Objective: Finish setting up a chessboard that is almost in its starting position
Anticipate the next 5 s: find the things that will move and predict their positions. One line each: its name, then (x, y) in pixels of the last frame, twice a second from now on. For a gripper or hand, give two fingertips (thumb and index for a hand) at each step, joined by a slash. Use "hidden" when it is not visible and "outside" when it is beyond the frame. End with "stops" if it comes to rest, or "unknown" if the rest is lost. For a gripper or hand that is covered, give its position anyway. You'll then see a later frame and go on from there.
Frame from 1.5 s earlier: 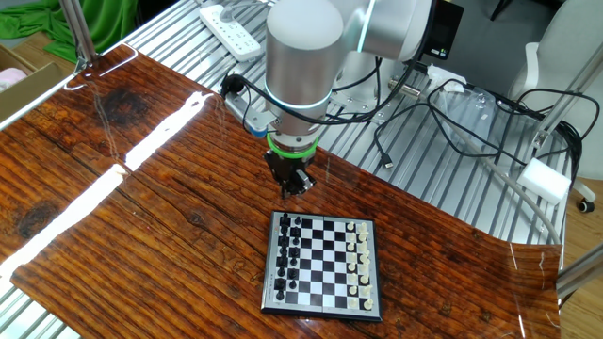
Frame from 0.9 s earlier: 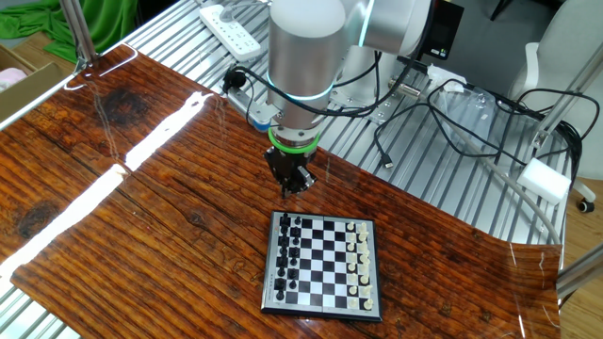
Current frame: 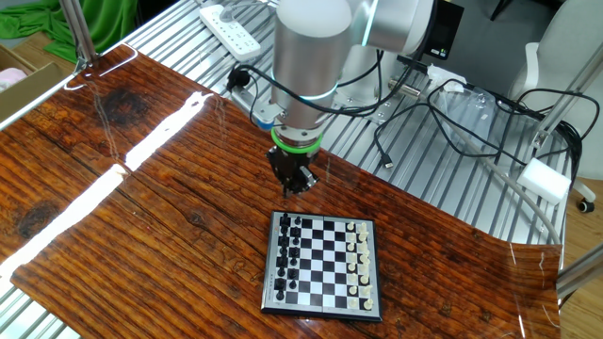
black pawn: (285, 192) (293, 180) (302, 167) (309, 159) (314, 158) (313, 162) (308, 169) (303, 173) stops
gripper: (292, 191)/(290, 190) (299, 184)/(298, 183) (307, 168)/(305, 166) (316, 158)/(314, 156) (323, 153)/(321, 151) (320, 160)/(319, 159) (314, 167)/(313, 166) (310, 173)/(308, 171) stops

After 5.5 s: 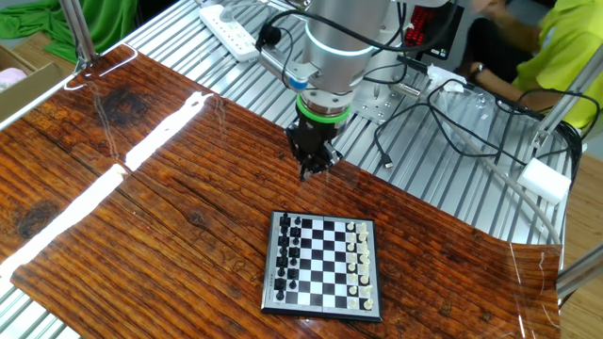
black pawn: (302, 175) (302, 176) (302, 176) (302, 176) (302, 175) (303, 184) (304, 192) (304, 202) (303, 210) (300, 217) (297, 225)
human hand on the left: (477, 11)/(472, 5) (450, 25)/(440, 30) (447, 25)/(437, 30) (445, 26)/(435, 29) (446, 26)/(436, 29) (447, 27)/(437, 30) (448, 27)/(438, 31) (455, 30)/(447, 30) outside outside outside
gripper: (309, 174)/(307, 172) (310, 174)/(308, 172) (309, 173)/(307, 172) (309, 174)/(308, 173) (310, 174)/(308, 172) (310, 175)/(308, 173) (311, 187)/(309, 186) (313, 200)/(311, 198) (311, 207)/(310, 205) (309, 215)/(307, 213) (306, 221)/(304, 218)

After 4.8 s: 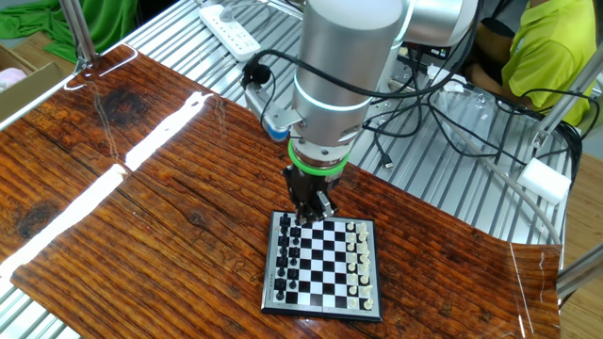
black pawn: (298, 221) (295, 229) (292, 234) (291, 235) (290, 236) (290, 236) (290, 235) (290, 234) (290, 234) (290, 234) (291, 242)
gripper: (306, 221)/(304, 219) (302, 225)/(301, 223) (299, 229)/(298, 227) stops

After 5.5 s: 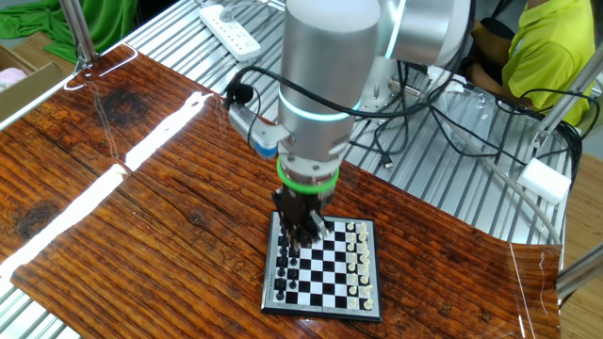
black pawn: (292, 249) (291, 268) (289, 285) (287, 289) stops
gripper: (300, 244)/(298, 242) (300, 263)/(299, 261) (297, 279)/(296, 276) (296, 284)/(294, 282) (295, 286)/(293, 284) stops

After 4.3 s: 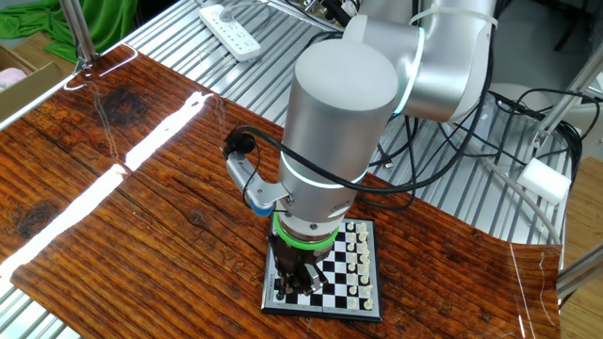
black pawn: (286, 292) (286, 292) (286, 292) (287, 293) (287, 292) (287, 290) (287, 291) (287, 291) (289, 299) (290, 304) (292, 310)
gripper: (293, 288)/(291, 286) (293, 288)/(291, 286) (293, 287)/(292, 285) (293, 286)/(292, 284) (293, 288)/(291, 285) (294, 287)/(292, 284) (294, 287)/(292, 285) (295, 288)/(293, 285) (297, 293)/(295, 291) (300, 300)/(298, 298) (300, 306)/(298, 304)

